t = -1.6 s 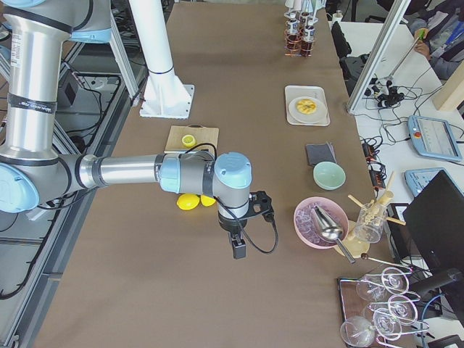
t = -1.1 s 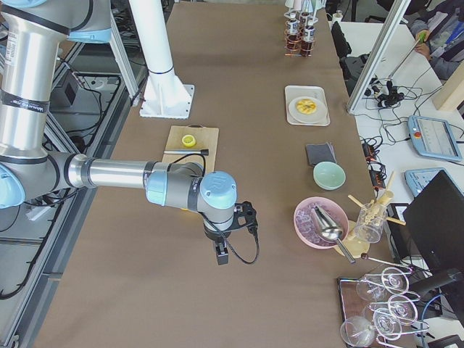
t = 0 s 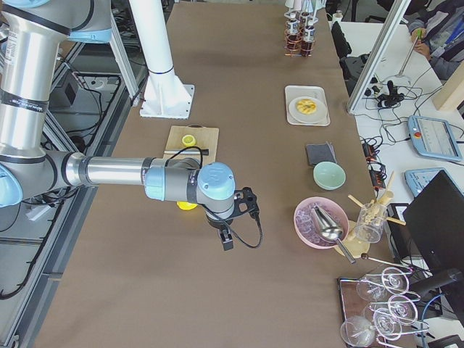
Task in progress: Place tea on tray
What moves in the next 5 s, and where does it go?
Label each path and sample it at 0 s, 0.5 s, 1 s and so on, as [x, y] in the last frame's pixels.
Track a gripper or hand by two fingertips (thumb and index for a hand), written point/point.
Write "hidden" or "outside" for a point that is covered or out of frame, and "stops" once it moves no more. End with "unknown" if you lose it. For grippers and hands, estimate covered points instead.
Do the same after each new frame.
dark tea bottle with white cap: [292, 33] [292, 33] [292, 33] [292, 33] [292, 33] [292, 33] [292, 33] [292, 33] [293, 32] [295, 28] [299, 17]

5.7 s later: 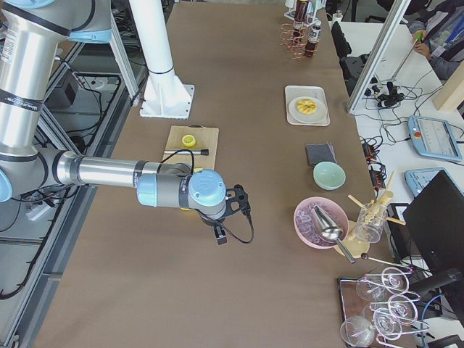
dark tea bottle with white cap: [302, 7] [292, 25] [276, 44] [259, 61] [252, 70] [245, 79] [241, 84] stops
left gripper: [223, 244]/[221, 239] [224, 243]/[223, 238] [225, 242]/[224, 238] [225, 242]/[224, 237] [225, 242]/[223, 238] [224, 243]/[223, 238] [238, 222]/[236, 218] [262, 178]/[260, 174] [250, 139]/[249, 135] [239, 99]/[237, 96] [231, 69]/[230, 66]
right gripper: outside outside [279, 25]/[281, 23] [262, 43]/[264, 40] [253, 53]/[255, 50] [245, 63]/[247, 60] [241, 66]/[243, 63] [245, 58]/[247, 55] [253, 43]/[255, 40] [260, 27]/[262, 25] [266, 15]/[268, 13]

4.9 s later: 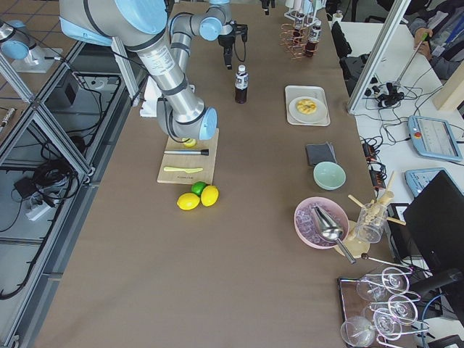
dark tea bottle with white cap: [241, 84] [241, 84] [241, 84] [241, 84] [257, 82] [283, 79] [305, 77] [308, 79] stops
left gripper: [230, 69]/[228, 66] [236, 71]/[235, 68] [241, 73]/[241, 69] [242, 72]/[241, 68] [258, 70]/[257, 66] [285, 66]/[285, 62] [308, 63]/[307, 60] [311, 65]/[311, 61] [315, 66]/[314, 63] [314, 70]/[313, 66] [313, 75]/[312, 70]
human hand on the left: [425, 33]/[418, 37] [430, 23]/[425, 27] [435, 14]/[430, 19] [432, 14]/[427, 18] [430, 19]/[424, 23] [427, 28]/[420, 31] [424, 35]/[418, 38] stops

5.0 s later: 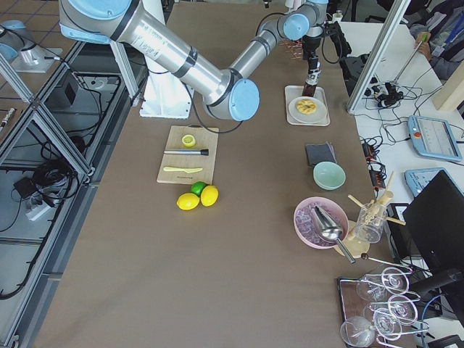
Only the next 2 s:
left gripper: [313, 75]/[312, 70] [309, 136]/[306, 134] [306, 198]/[299, 197] [284, 225]/[278, 225] [262, 247]/[257, 248]

